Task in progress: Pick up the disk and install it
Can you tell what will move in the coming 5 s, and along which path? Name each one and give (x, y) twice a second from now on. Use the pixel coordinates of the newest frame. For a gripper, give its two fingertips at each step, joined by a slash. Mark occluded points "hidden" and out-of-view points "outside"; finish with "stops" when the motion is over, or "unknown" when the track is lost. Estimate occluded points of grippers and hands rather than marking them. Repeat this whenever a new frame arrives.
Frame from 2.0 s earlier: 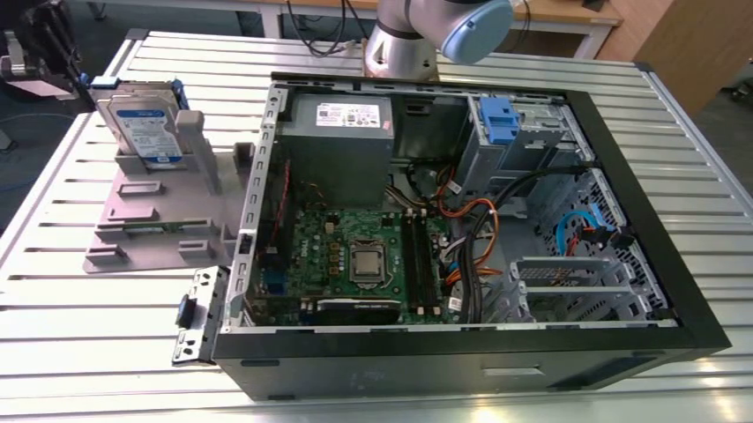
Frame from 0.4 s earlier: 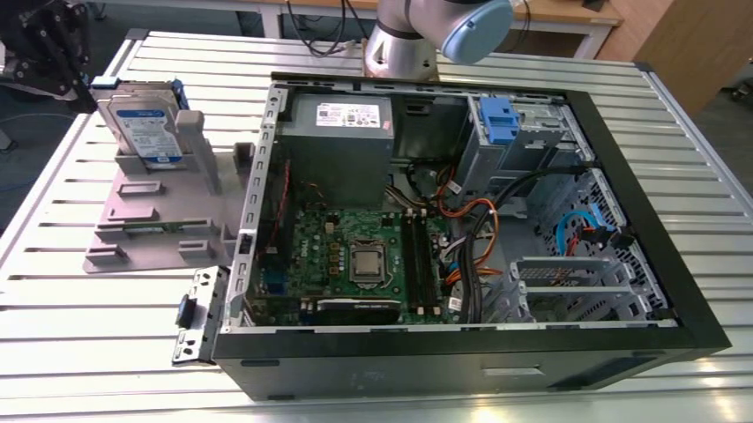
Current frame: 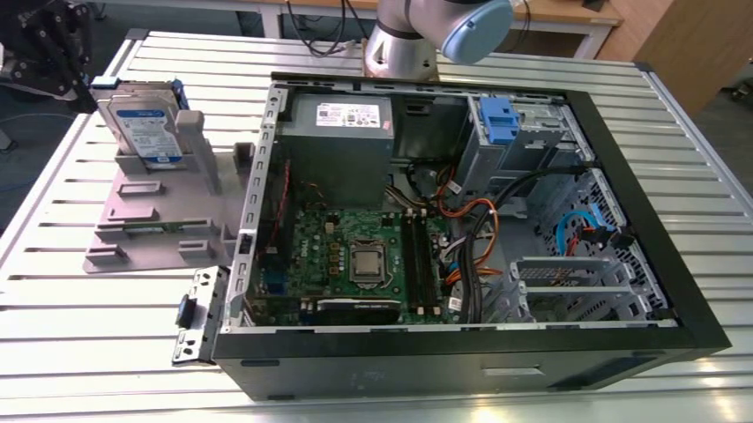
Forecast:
gripper: (87, 110)/(87, 111) (87, 110)/(87, 111) (89, 108)/(85, 113) (94, 101)/(80, 120) (96, 97)/(76, 122) stops

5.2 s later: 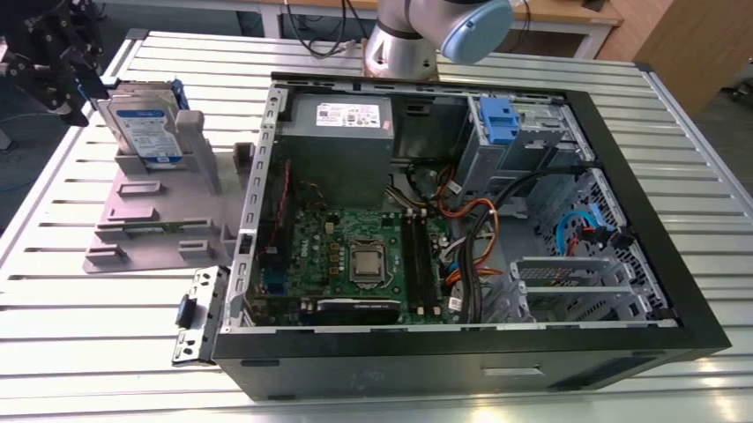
gripper: (100, 99)/(81, 124) (101, 96)/(82, 121) (105, 91)/(86, 115) (105, 90)/(87, 114) (106, 89)/(88, 113) (107, 88)/(89, 112) (110, 84)/(92, 108) stops

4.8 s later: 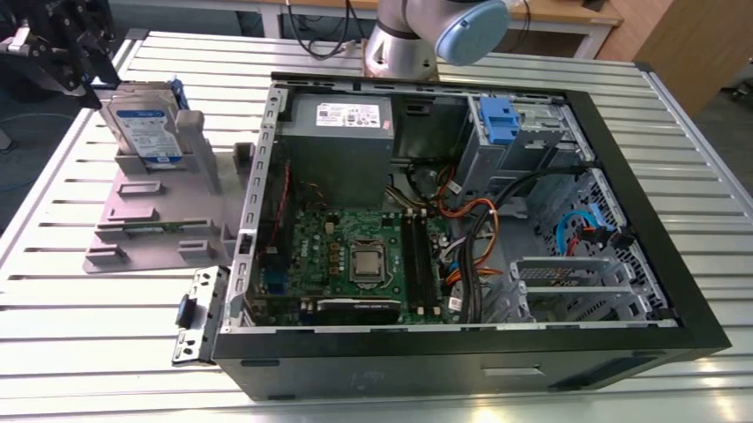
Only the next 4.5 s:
gripper: (111, 83)/(94, 106) (112, 83)/(94, 106) (113, 82)/(96, 104) (114, 80)/(97, 103) (116, 78)/(99, 100) (118, 74)/(101, 97) (119, 73)/(103, 95) (120, 73)/(105, 94) stops

